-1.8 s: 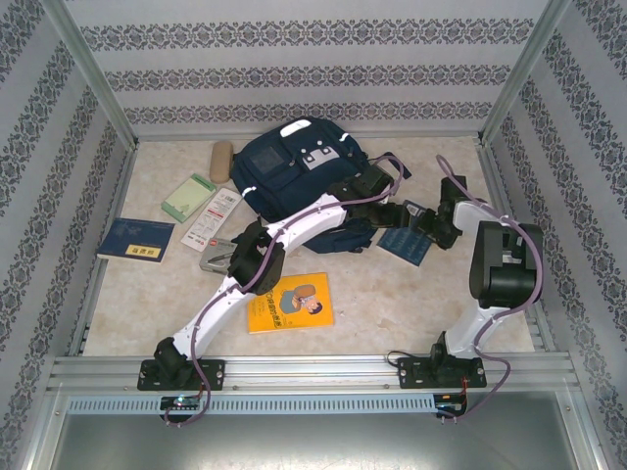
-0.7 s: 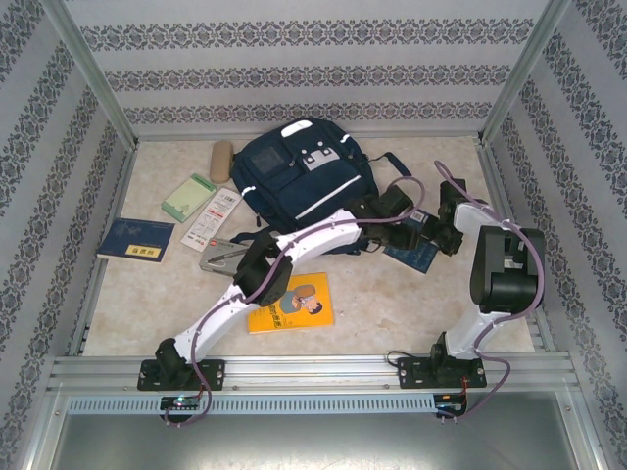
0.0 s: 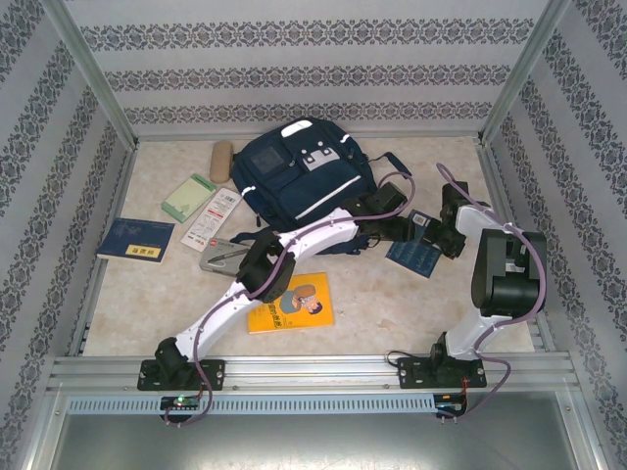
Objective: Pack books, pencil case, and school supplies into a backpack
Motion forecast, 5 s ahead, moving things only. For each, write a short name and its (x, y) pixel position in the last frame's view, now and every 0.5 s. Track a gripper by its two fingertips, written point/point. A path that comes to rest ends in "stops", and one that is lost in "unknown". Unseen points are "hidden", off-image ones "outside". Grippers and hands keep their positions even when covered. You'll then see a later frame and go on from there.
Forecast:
blue book with QR codes: (417, 244) (414, 243) (411, 241) (411, 235) (391, 173) (393, 173) (395, 182) (398, 194) (399, 205) (398, 210) (385, 209)
left gripper: (413, 230)/(403, 234) (410, 226)/(400, 231) (414, 229)/(407, 234) (413, 227)/(409, 231) (392, 167)/(388, 173) (393, 167)/(389, 173) (374, 170)/(365, 180) (351, 186)/(342, 193) (358, 211)/(350, 216) (350, 219)/(344, 222) (349, 195)/(344, 198)
right gripper: (424, 233)/(435, 244) (422, 233)/(432, 244) (419, 231)/(430, 242) (417, 215)/(429, 228) (413, 175)/(422, 198) (401, 167)/(410, 182) (401, 173)/(407, 182) (404, 185)/(409, 192) (404, 197)/(409, 204) (403, 201)/(408, 208) (391, 201)/(396, 208)

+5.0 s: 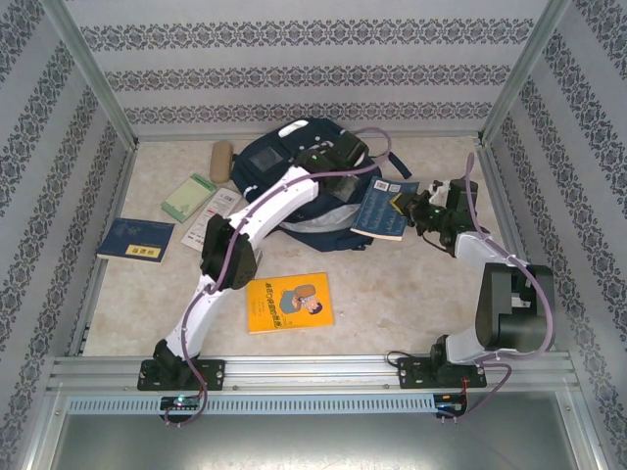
blue book with QR codes: (385, 209) (359, 189) (386, 203) hidden hidden hidden (319, 183) hidden hidden hidden hidden
left gripper: (349, 195)/(344, 198) (332, 169)/(327, 172) (333, 160)/(329, 164) (334, 155)/(331, 160) (336, 151)/(332, 156) (337, 148)/(334, 154) (337, 148)/(334, 154) (337, 148)/(334, 154) (338, 148)/(335, 154) (338, 148)/(335, 154) (340, 155)/(335, 162)
right gripper: (391, 201)/(396, 208) (363, 184)/(368, 191) (392, 196)/(397, 203) (365, 189)/(369, 195) (337, 181)/(341, 187) (332, 182)/(336, 188) (340, 185)/(342, 194) (342, 187)/(343, 197) (340, 187)/(342, 198) (338, 188)/(341, 199) (358, 175)/(358, 196)

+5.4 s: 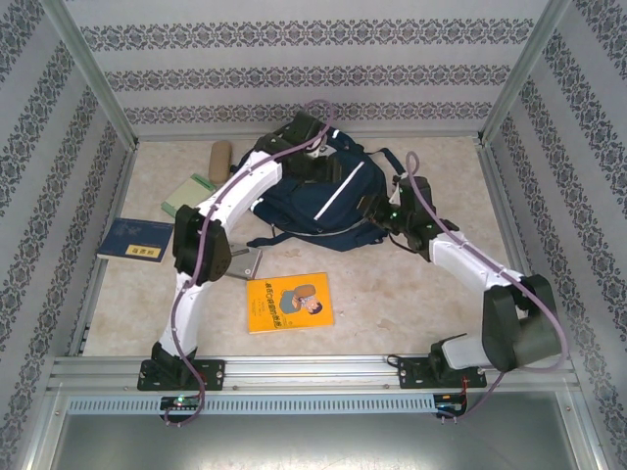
yellow illustrated book: (289, 303) (290, 301) (291, 298) (302, 292) (316, 285) (314, 285) (310, 283) (315, 283) (318, 270) (328, 244) (343, 229)
left gripper: (341, 170)/(332, 179) (320, 194)/(313, 202) (300, 218)/(293, 226) (293, 239)/(286, 246) (297, 257)/(288, 263) (304, 265)/(294, 271) (303, 266)/(293, 272) (307, 268)/(300, 273) (311, 256)/(306, 261) (319, 230)/(314, 235) (326, 210)/(320, 216)
right gripper: (359, 204)/(366, 215) (341, 240)/(347, 250) (323, 276)/(327, 286) (324, 277)/(329, 285) (335, 262)/(342, 270) (335, 280)/(342, 286) (329, 279)/(336, 286) (330, 277)/(337, 285) (329, 264)/(340, 276) (338, 241)/(350, 256) (353, 229)/(364, 243)

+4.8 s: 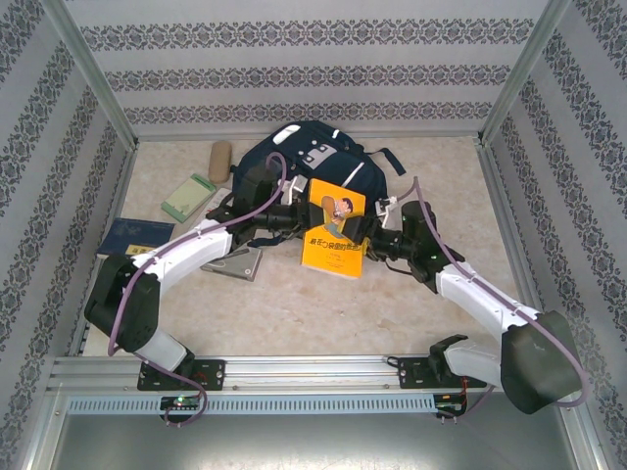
yellow illustrated book: (334, 228) (357, 230) (380, 232) (393, 236) (396, 239) (390, 238) hidden hidden hidden hidden hidden
left gripper: (323, 214)/(318, 219) (330, 204)/(323, 210) (336, 194)/(328, 202) (355, 202)/(347, 210) (363, 210)/(356, 215) (355, 199)/(350, 203) (351, 187)/(346, 190) (351, 181)/(346, 184) (350, 176)/(345, 180) (348, 173)/(344, 177) (319, 173)/(313, 179)
right gripper: (343, 227)/(356, 244) (367, 231)/(377, 243) (392, 235)/(397, 242) (403, 239)/(407, 245) (405, 242)/(409, 248) (399, 238)/(404, 244) (382, 224)/(387, 230) (359, 205)/(364, 213) (350, 191)/(353, 201) (361, 183)/(361, 198) (361, 193)/(363, 209)

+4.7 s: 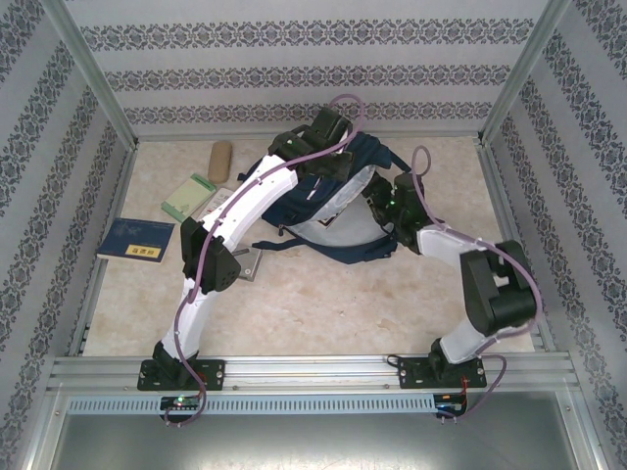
navy book with yellow label: (136, 240) (136, 240) (136, 240) (136, 240) (141, 247) (166, 267) (205, 280) (221, 282) stops
gray pen box: (231, 259) (231, 259) (231, 259) (231, 259) (234, 261) (256, 269) (278, 273) (284, 273) stops
white printed stationery pack: (212, 219) (212, 219) (212, 219) (212, 219) (212, 221) (223, 226) (232, 227) stops
left gripper: (348, 171)/(343, 176) (300, 174)/(293, 181) (243, 182)/(233, 192) (191, 204)/(177, 218) (181, 220)/(165, 238) (202, 240)/(183, 262) (240, 253)/(219, 277) (248, 264)/(226, 286) (228, 273)/(211, 292) (218, 278)/(204, 294) (217, 282)/(204, 293)
right gripper: (365, 180)/(364, 197) (357, 202)/(361, 216) (344, 217)/(352, 230) (327, 216)/(335, 230) (321, 220)/(330, 232) (316, 224)/(326, 235) (309, 230)/(318, 240) (282, 237)/(292, 247) (244, 244)/(255, 254) (229, 248)/(241, 257) (231, 250)/(243, 260)

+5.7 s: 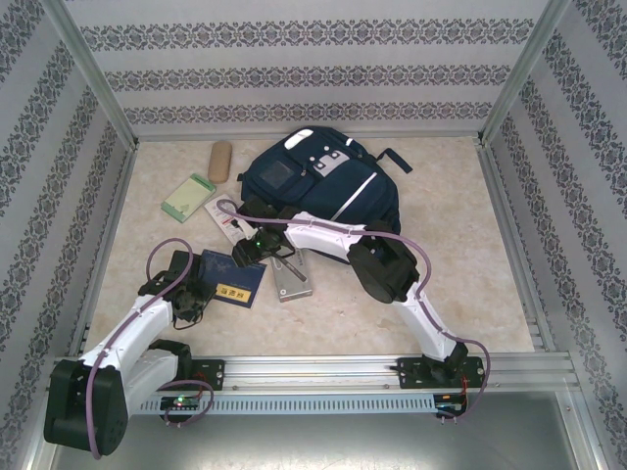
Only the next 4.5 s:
navy book with yellow label: (227, 278) (228, 280) (233, 272) (246, 250) (259, 227) (347, 211) (401, 220) (411, 226) (405, 226) (394, 215)
left gripper: (216, 287)/(204, 293) (214, 288)/(203, 294) (214, 280)/(204, 288) (217, 260)/(206, 271) (220, 240)/(208, 254) (291, 210)/(281, 221) (353, 220)/(345, 229) (368, 230)/(361, 235) (360, 229)/(354, 233) (353, 189)/(347, 192)
right gripper: (233, 254)/(245, 263) (235, 260)/(246, 268) (241, 256)/(251, 262) (254, 237)/(262, 243) (266, 217)/(272, 223) (352, 211)/(357, 217) (402, 226)/(406, 232) (412, 233)/(416, 239) (407, 233)/(411, 239) (399, 220)/(404, 226)

